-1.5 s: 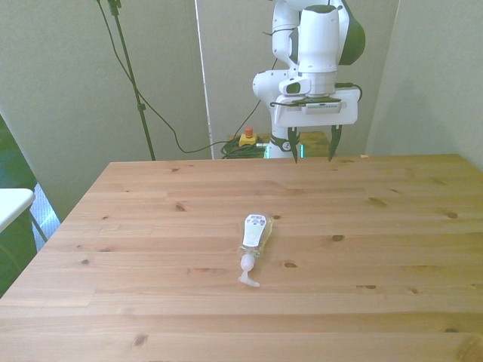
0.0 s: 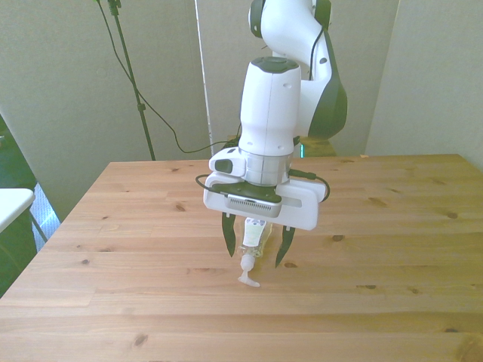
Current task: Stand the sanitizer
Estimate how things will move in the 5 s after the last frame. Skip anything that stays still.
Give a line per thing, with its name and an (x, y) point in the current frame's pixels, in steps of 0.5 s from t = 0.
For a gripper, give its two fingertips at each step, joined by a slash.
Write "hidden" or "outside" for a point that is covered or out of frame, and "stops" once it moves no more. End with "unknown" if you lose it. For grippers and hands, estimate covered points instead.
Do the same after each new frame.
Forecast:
clear sanitizer pump bottle: (254, 243) (254, 243) (254, 243) (251, 242) (245, 244) (251, 243) (244, 253) (229, 256) (234, 262) (237, 259) (237, 258)
robot gripper: (232, 257)/(275, 268) (223, 270)/(265, 282) (222, 271)/(257, 282) (229, 273)/(247, 278) (224, 274)/(235, 278) (225, 258)/(238, 261) (220, 234)/(233, 241) (211, 228)/(222, 236) (214, 233)/(225, 241) (212, 231)/(229, 242) (225, 219)/(260, 233)

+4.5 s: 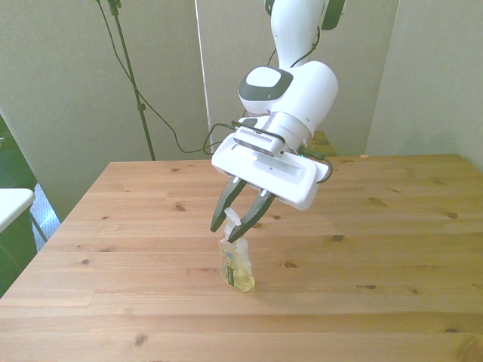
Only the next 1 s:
robot gripper: (212, 231)/(229, 242) (225, 219)/(260, 233) (259, 212)/(301, 221)

